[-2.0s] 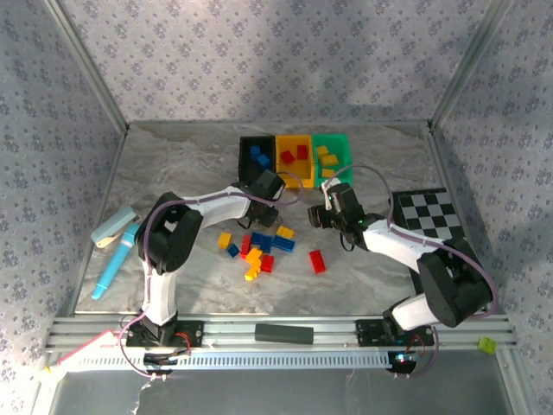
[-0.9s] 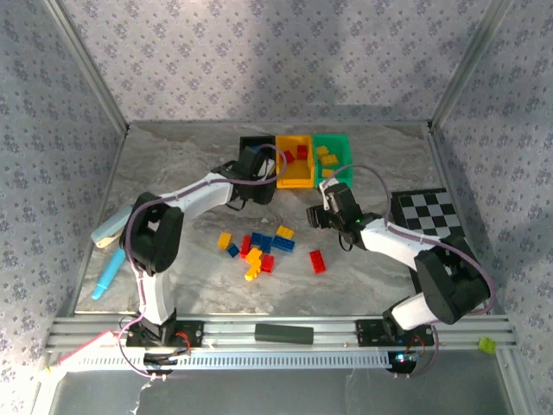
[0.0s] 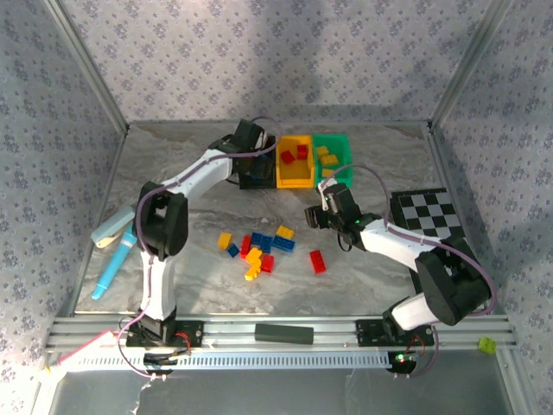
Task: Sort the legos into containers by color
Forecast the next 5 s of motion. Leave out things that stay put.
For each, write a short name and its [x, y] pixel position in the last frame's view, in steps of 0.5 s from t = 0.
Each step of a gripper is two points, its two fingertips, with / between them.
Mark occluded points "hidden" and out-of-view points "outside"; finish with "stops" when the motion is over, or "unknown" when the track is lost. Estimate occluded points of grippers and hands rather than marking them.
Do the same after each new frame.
long blue brick: [283, 244] [283, 244] [283, 244] hidden [281, 243] [276, 223] [271, 202] [265, 176] [255, 158] [255, 164] [255, 166]
robot's left gripper: [246, 164]/[264, 169] [228, 184]/[247, 188] [218, 202]/[236, 206] [224, 207]/[241, 210] [225, 206]/[242, 209] [224, 206]/[242, 208] [222, 206]/[240, 208] [214, 209]/[231, 207] stops
robot's right gripper: [310, 211]/[330, 206] [288, 224]/[306, 218] [270, 230]/[286, 223] [274, 244]/[292, 235] [279, 252]/[297, 244] [282, 250]/[291, 245] [276, 241]/[284, 237] [268, 185]/[276, 182] [257, 164]/[265, 162] [252, 173]/[266, 169] [281, 206]/[296, 201]

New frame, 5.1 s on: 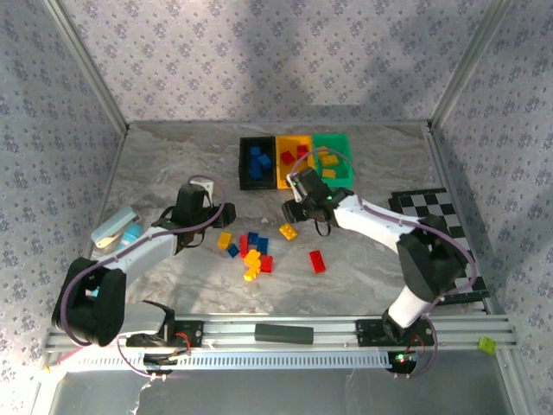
long red brick: [244, 246] [244, 246] [244, 246] [244, 246] [244, 247] [258, 227] [275, 201] [291, 175] [292, 173] stops
robot's left gripper: [215, 211]/[232, 209] [224, 216]/[240, 215] [235, 234]/[252, 238] [232, 238]/[247, 242] [240, 237]/[251, 240] [242, 239]/[248, 241] [257, 209]/[262, 210] [290, 168]/[294, 169] [293, 152]/[300, 154] [284, 166]/[295, 170] [258, 187]/[269, 190]
robot's right gripper: [288, 210]/[303, 205] [320, 221]/[336, 217] [319, 219]/[335, 216] [318, 219]/[334, 216] [318, 218]/[334, 215] [318, 218]/[334, 215] [319, 216]/[335, 213] [319, 216]/[335, 213] [318, 217]/[334, 213] [316, 219]/[332, 216] [315, 222]/[330, 218]

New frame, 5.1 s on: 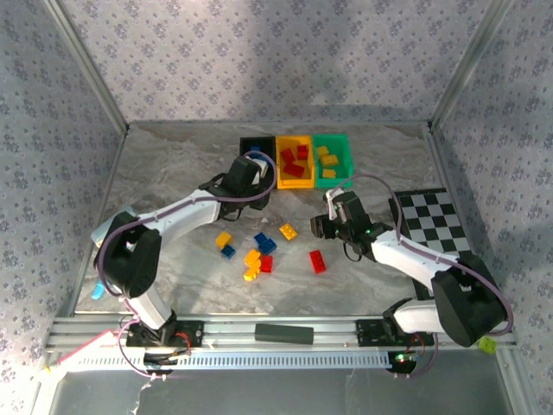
long red brick: [317, 261] hidden hidden hidden hidden hidden hidden hidden hidden [301, 163] hidden
robot's left gripper: [254, 191]/[264, 194] [233, 202]/[244, 204] [227, 208]/[237, 210] stops
robot's right gripper: [314, 222]/[330, 218] [311, 233]/[327, 229] [315, 253]/[333, 250] [311, 268]/[329, 264] [308, 265]/[319, 261] [306, 259]/[314, 256] [303, 228]/[311, 227] [294, 178]/[303, 177] [298, 153]/[306, 152] [291, 159]/[307, 158] [280, 176]/[297, 172]

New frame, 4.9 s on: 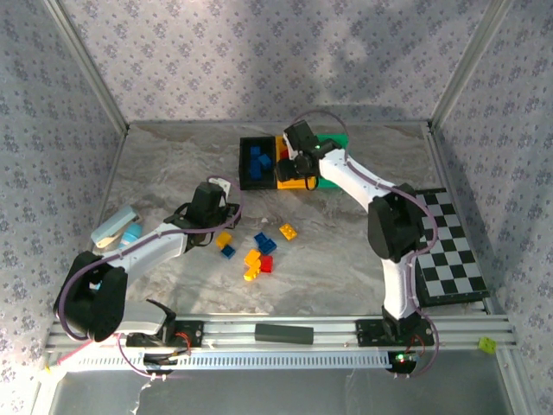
yellow studded brick: [288, 232] [288, 232] hidden hidden hidden hidden hidden hidden [336, 169] stops
robot's right gripper: [283, 174]/[300, 170] [282, 193]/[299, 188] [283, 236]/[299, 228] [281, 239]/[297, 232] [281, 235]/[291, 231] [282, 233]/[290, 230] [308, 196]/[316, 195] [334, 151]/[344, 152] [332, 155]/[347, 156] [330, 171]/[345, 171] [327, 205]/[341, 203]

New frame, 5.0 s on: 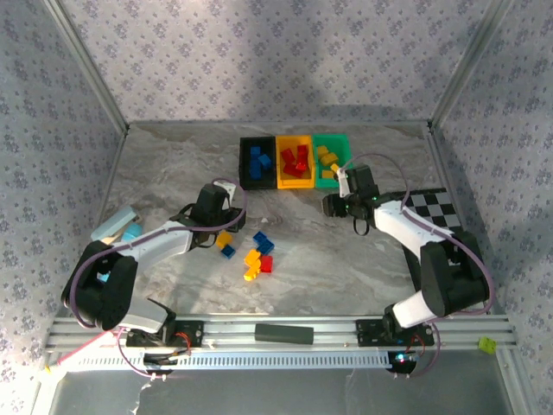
yellow brick: [223, 239] [223, 239] [223, 239] [223, 240] [223, 241] [223, 242] [222, 243] [224, 238] [243, 210] [268, 185] hidden
robot's left gripper: [232, 213]/[242, 215] [229, 211]/[240, 213] [226, 202]/[238, 204] [223, 226]/[237, 230] [219, 232]/[232, 238] [217, 233]/[232, 239] [218, 240]/[233, 246] [220, 239]/[228, 242] [236, 210]/[244, 212] [289, 167]/[297, 169] [323, 150]/[336, 151]
robot's right gripper: [327, 205]/[342, 203] [324, 216]/[339, 214] [321, 216]/[335, 213] [315, 217]/[329, 213] [310, 220]/[325, 214] [310, 219]/[324, 213] [308, 219]/[323, 213] [307, 221]/[322, 214] [311, 218]/[326, 212] [342, 210]/[357, 211] [341, 208]/[356, 210]

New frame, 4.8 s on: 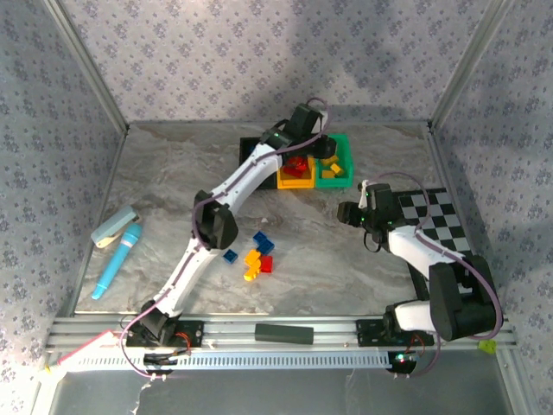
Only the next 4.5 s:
robot's left gripper: [323, 147]/[331, 149] [321, 149]/[336, 149] [291, 166]/[308, 168] [241, 197]/[258, 197] [208, 214]/[225, 213] [206, 217]/[222, 215] stops
robot's right gripper: [342, 209]/[357, 211] [339, 208]/[354, 209] [315, 215]/[329, 213] [279, 230]/[293, 222] [251, 238]/[264, 228] [255, 241]/[265, 234] [247, 206]/[257, 200] [249, 155]/[263, 151] [250, 167]/[266, 162] [251, 168]/[267, 163]

